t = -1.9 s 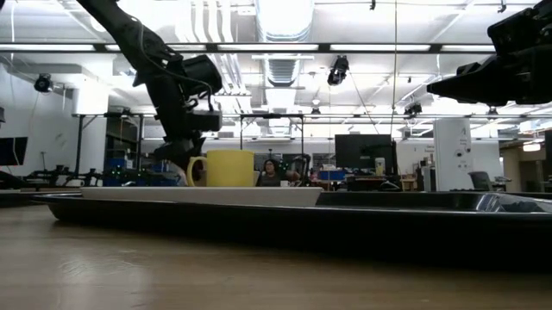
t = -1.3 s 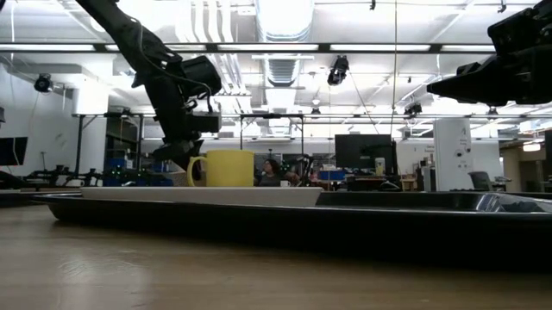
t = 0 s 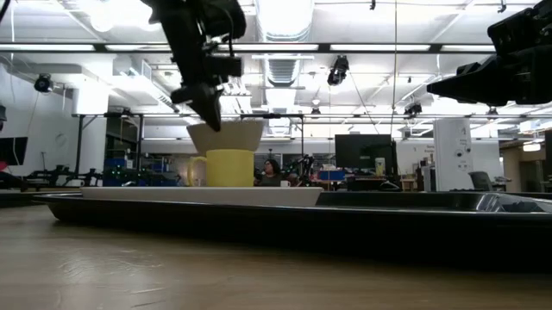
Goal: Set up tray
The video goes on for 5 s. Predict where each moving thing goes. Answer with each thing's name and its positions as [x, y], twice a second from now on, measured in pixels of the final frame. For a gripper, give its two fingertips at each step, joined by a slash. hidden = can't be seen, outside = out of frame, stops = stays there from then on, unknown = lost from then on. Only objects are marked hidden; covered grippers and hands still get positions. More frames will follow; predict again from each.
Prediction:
white bowl: [226, 138] [228, 132] [231, 126] [235, 115] [236, 91] [223, 125] [212, 154] [209, 155] [204, 162] [206, 166] [208, 170]
robot's left gripper: [220, 126]/[220, 127] [217, 121]/[217, 121] [218, 109]/[218, 109] [218, 97]/[218, 97] [216, 49]/[216, 49] [191, 104]/[191, 104] [182, 122]/[182, 122] [185, 121]/[185, 121] [177, 134]/[176, 134] [186, 132]/[185, 132] [188, 132]/[182, 133]

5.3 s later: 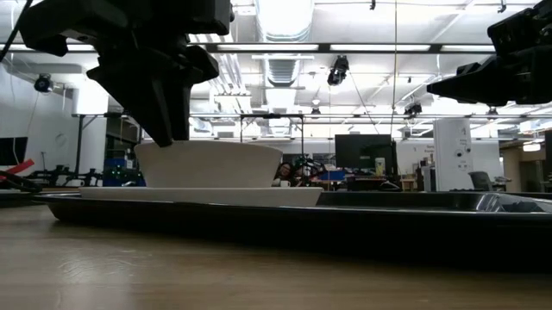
robot's left gripper: [191, 132]/[178, 133] [205, 106]/[194, 104] [213, 85]/[198, 84] [186, 19]/[165, 9] [126, 38]/[104, 31] outside outside outside outside outside [77, 3]/outside

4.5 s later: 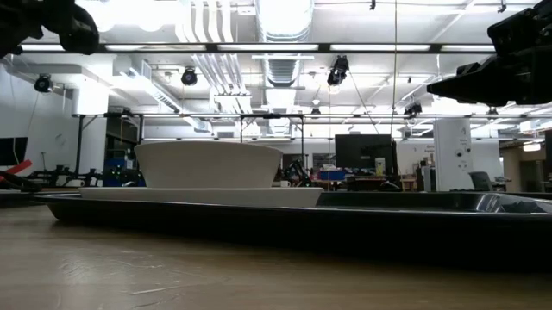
robot's left gripper: outside [77, 3]/outside [77, 39]/[55, 32] [77, 42]/[54, 36] [79, 60]/[56, 56] [82, 75]/[59, 73] outside outside outside outside outside
robot's right gripper: [430, 91]/[427, 91] [430, 91]/[427, 91] [430, 91]/[427, 91] [430, 91]/[427, 91] [430, 91]/[427, 91] [429, 81]/[426, 83] [428, 68]/[425, 71] [428, 60]/[425, 63] [424, 64]/[423, 68] [424, 63]/[422, 68] [424, 57]/[423, 62]

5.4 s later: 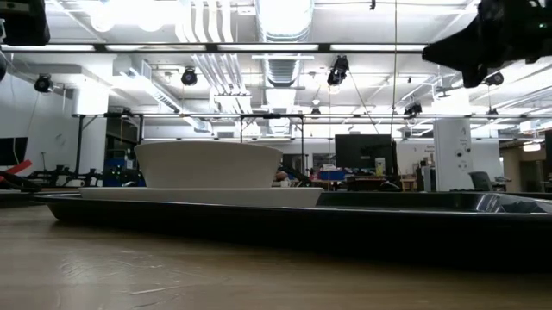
robot's right gripper: [421, 56]/[421, 60] [413, 65]/[413, 67] [422, 68]/[419, 71] [462, 36]/[455, 44] outside/[537, 7] outside outside outside outside outside outside

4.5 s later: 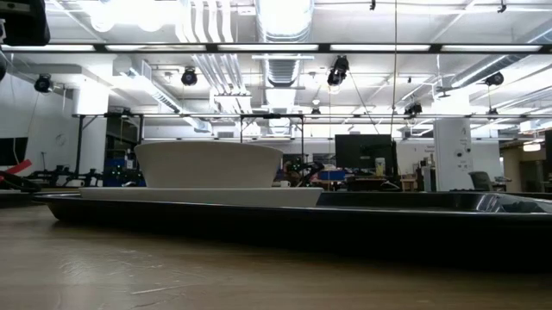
grey cloth napkin: hidden hidden hidden hidden hidden hidden hidden hidden hidden [463, 84] [401, 111]
robot's right gripper: outside outside outside outside outside outside outside outside outside outside [393, 36]/[393, 36]

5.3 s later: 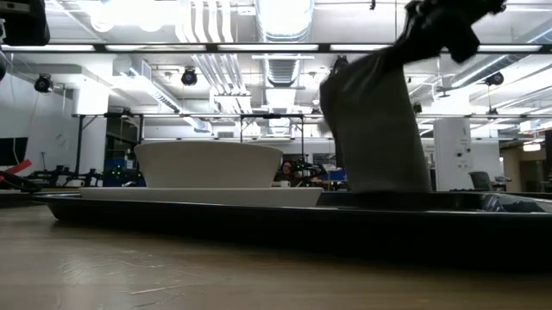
grey cloth napkin: [374, 127] [380, 152] [397, 168] [411, 173] [421, 181] [431, 190] [440, 199] [442, 201] [438, 203] [446, 206] [457, 208]
robot's right gripper: [378, 71]/[378, 71] [377, 109]/[377, 109] [408, 145]/[408, 145] [431, 156]/[431, 156] [445, 160]/[445, 160] [485, 165]/[459, 164] [531, 164]/[460, 158] [450, 196]/[422, 183] [444, 227]/[424, 221] [467, 225]/[441, 221] [464, 212]/[439, 212]

